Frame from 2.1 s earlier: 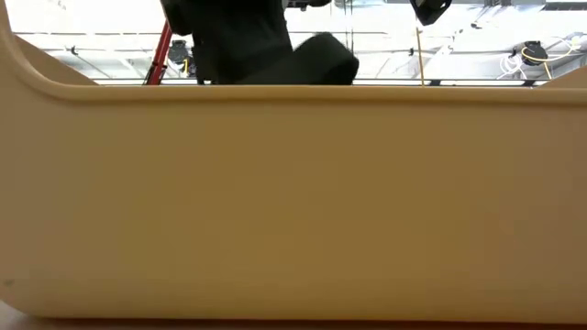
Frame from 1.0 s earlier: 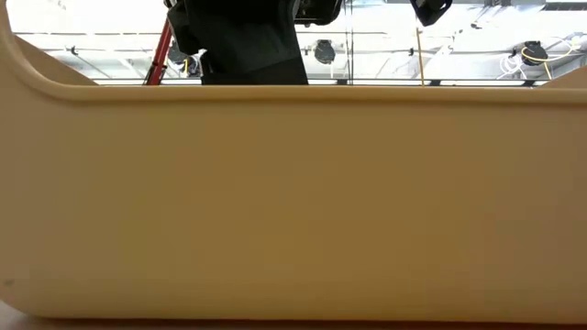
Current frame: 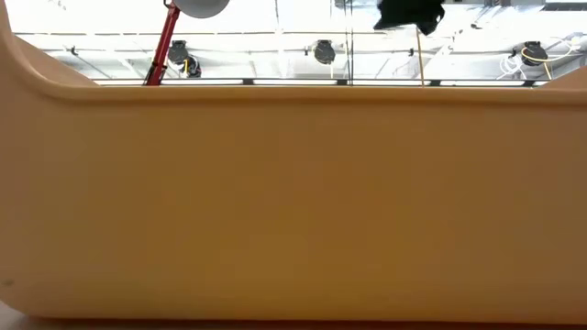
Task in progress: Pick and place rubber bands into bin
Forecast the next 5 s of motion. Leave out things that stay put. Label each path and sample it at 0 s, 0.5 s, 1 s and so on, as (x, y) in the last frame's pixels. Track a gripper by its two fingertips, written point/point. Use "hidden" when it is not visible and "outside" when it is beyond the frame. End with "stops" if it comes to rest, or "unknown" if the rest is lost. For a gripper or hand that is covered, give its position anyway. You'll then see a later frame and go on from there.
tan rubber band: hidden hidden hidden hidden hidden hidden hidden hidden hidden (320, 86) (314, 128)
right gripper: (373, 28)/(378, 6) (402, 139)/(424, 138) (423, 172)/(448, 172) (444, 199)/(471, 199) (453, 206)/(471, 206) (457, 206)/(465, 206) outside outside outside (329, 73)/(333, 68) (319, 130)/(336, 129)

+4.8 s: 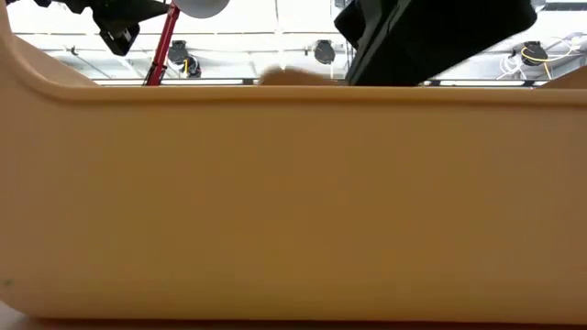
left gripper: (172, 10)/(163, 0) (172, 9)/(163, 0) (170, 2)/(161, 0) (186, 57)/(178, 56) (174, 151)/(145, 151) (174, 197)/(142, 197) (165, 197)/(154, 197) (170, 128)/(161, 128) (175, 58)/(168, 58) (185, 33)/(179, 34) (204, 75)/(196, 76)
right gripper: (326, 128)/(332, 126) (307, 133)/(344, 133) (319, 31)/(344, 22) (364, 4)/(375, 0) (381, 0)/(385, 0) (376, 5)/(382, 0) (376, 5)/(382, 0) (376, 5)/(382, 0) (377, 6)/(382, 0) stops

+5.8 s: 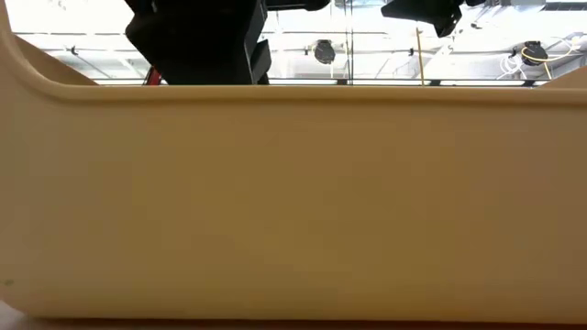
left gripper: (234, 142)/(225, 145) (243, 116)/(219, 118) (252, 89)/(214, 91) (257, 73)/(211, 74) outside outside outside outside outside outside outside
right gripper: (381, 13)/(387, 0) (381, 13)/(387, 0) (381, 14)/(388, 0) (380, 10)/(387, 0) (375, 9)/(382, 0) (345, 42)/(346, 31) (341, 117)/(352, 110) (362, 186)/(388, 186) (362, 174)/(380, 174) (362, 163)/(371, 163) outside

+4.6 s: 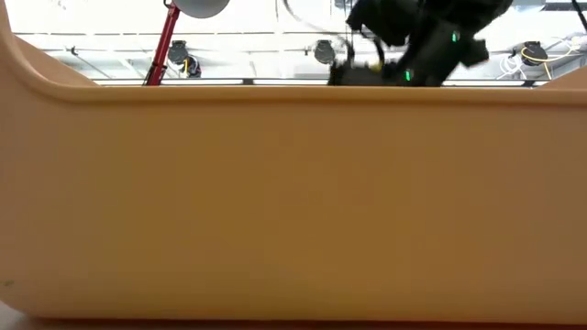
left gripper: outside outside outside outside outside outside outside (183, 82)/(136, 78) (174, 160)/(133, 160) (174, 200)/(138, 200) (170, 218)/(147, 218)
right gripper: (362, 160)/(370, 160) outside outside outside (375, 106)/(386, 104) (380, 117)/(410, 116) (356, 38)/(373, 33) (357, 9)/(367, 0) (367, 15)/(375, 0) stops

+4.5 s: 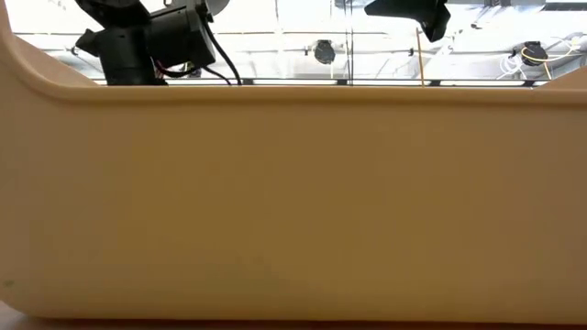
yellow rubber band: hidden hidden hidden hidden (200, 60) hidden hidden (326, 53) hidden hidden hidden
left gripper: (174, 200)/(138, 200) (170, 218)/(147, 218) (162, 218)/(154, 218) (160, 190)/(152, 190) (160, 75)/(153, 75) outside outside (328, 66)/(317, 73) outside outside outside
right gripper: (364, 11)/(372, 0) (364, 12)/(372, 0) (364, 12)/(372, 0) (364, 12)/(372, 0) (364, 14)/(372, 1) (371, 27)/(374, 7) (376, 36)/(378, 13) (380, 42)/(383, 18) (380, 41)/(384, 17) (380, 40)/(384, 15) (368, 38)/(369, 15)

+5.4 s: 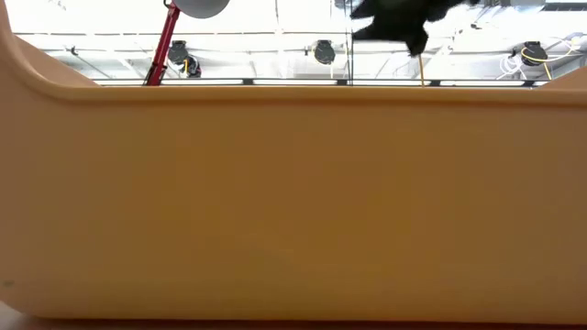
green rubber band: hidden hidden hidden hidden hidden (343, 56) (350, 52) (371, 121) hidden hidden hidden
left gripper: outside (154, 4)/(142, 0) (153, 10)/(142, 0) (153, 10)/(142, 0) (153, 10)/(142, 0) (153, 10)/(142, 0) (152, 10)/(141, 0) (152, 11)/(141, 0) (152, 10)/(142, 0) (155, 11)/(143, 0) (172, 37)/(158, 22)
right gripper: (352, 37)/(349, 16) (353, 137)/(375, 137) (370, 199)/(396, 199) (372, 215)/(386, 215) (364, 158)/(371, 158) (345, 72)/(351, 74) outside (369, 90)/(377, 89) (360, 40)/(372, 39) (353, 0)/(369, 0) outside

